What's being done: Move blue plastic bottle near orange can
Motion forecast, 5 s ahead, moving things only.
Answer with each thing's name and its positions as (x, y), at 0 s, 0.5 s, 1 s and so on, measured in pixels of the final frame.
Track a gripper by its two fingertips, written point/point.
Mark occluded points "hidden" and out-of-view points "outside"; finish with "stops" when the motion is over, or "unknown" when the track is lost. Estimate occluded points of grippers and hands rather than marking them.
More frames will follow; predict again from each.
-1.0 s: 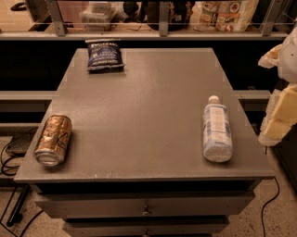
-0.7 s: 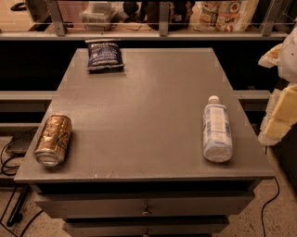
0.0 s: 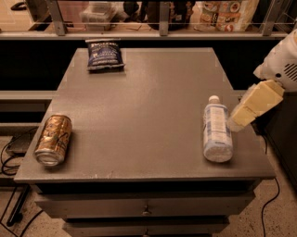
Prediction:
clear plastic bottle with blue label: (217, 131) (217, 131) (217, 131) (217, 131) (213, 125) (203, 119) (183, 115) (163, 111) (130, 113) (109, 118) (107, 121)
robot gripper with yellow fingers: (233, 126)/(242, 98) (221, 123)/(239, 97) (201, 126)/(227, 102) (182, 134)/(220, 113) (183, 127)/(211, 111) (179, 118)/(194, 106) (159, 115)/(173, 103) (138, 113)/(151, 100) (107, 118)/(119, 104) (86, 123)/(98, 109) (84, 125)/(96, 111)

